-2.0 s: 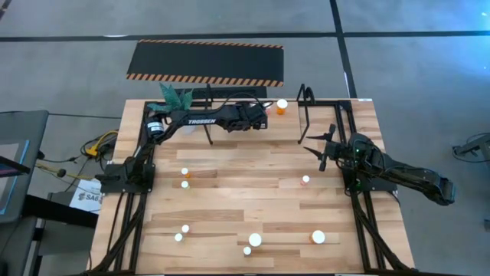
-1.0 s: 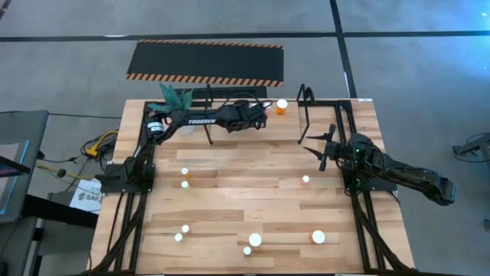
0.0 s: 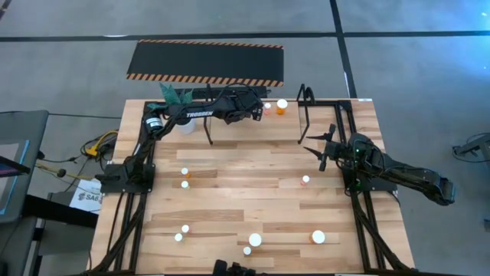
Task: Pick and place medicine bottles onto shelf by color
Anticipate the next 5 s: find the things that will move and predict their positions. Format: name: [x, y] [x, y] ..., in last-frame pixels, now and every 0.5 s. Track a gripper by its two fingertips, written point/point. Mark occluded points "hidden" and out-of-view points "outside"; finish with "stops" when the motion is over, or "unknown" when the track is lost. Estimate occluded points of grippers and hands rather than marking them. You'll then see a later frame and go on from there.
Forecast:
robot's left gripper: [241, 105]/[245, 106] [239, 106]/[243, 107] [240, 105]/[244, 106] [242, 104]/[246, 105] [240, 104]/[244, 106] [240, 104]/[244, 105] [237, 104]/[245, 106] [237, 103]/[248, 106] [235, 107]/[247, 111] [213, 148]/[226, 149] [195, 163]/[209, 164]

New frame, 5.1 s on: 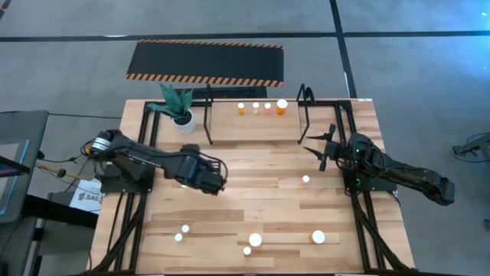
robot's left gripper: [190, 164]/[204, 164] [179, 166]/[192, 165] [183, 170]/[195, 167] [186, 169]/[198, 167] [186, 171]/[197, 169] [188, 170]/[194, 170] [194, 170]/[199, 169] [205, 161]/[209, 160] [220, 156]/[224, 155] [232, 148]/[236, 148] [239, 134]/[243, 136]

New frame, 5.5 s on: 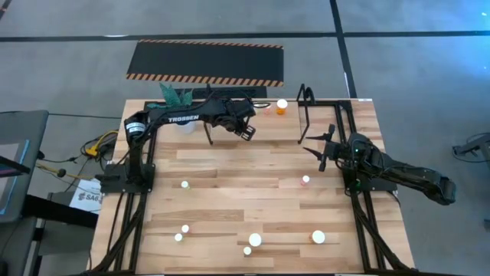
robot's left gripper: [236, 124]/[240, 127] [236, 121]/[240, 124] [237, 118]/[240, 121] [238, 116]/[241, 119] stops

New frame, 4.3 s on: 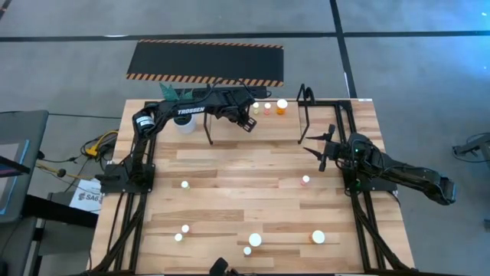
robot's left gripper: [240, 116]/[243, 118] [239, 115]/[243, 117] [238, 114]/[244, 118] [236, 114]/[245, 119] [234, 112]/[244, 119] [229, 140]/[240, 148] [225, 169]/[236, 179] [191, 176]/[205, 180] [179, 183]/[193, 184] [180, 184]/[194, 184] [186, 183]/[199, 184]

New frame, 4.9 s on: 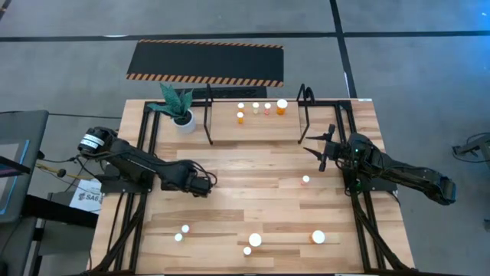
robot's left gripper: [185, 184]/[199, 185] [185, 184]/[196, 185] [190, 183]/[194, 183] [202, 173]/[206, 173] [216, 162]/[220, 163] [229, 156]/[233, 157] [242, 148]/[245, 150] [247, 140]/[250, 142] [250, 132]/[254, 134] [251, 131]/[253, 135] [255, 131]/[258, 134]

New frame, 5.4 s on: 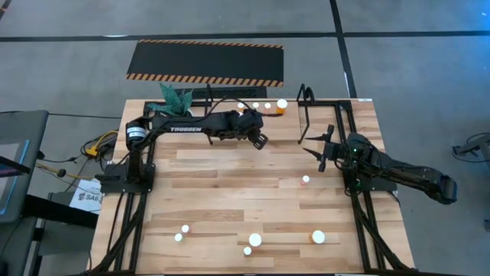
robot's left gripper: [253, 126]/[257, 130] [252, 124]/[256, 127] [251, 123]/[255, 125] [253, 125]/[258, 128] [251, 125]/[255, 128] [250, 128]/[254, 130] [252, 125]/[256, 127] [253, 125]/[258, 128] [254, 122]/[258, 124] [253, 119]/[259, 122] [253, 115]/[263, 119]

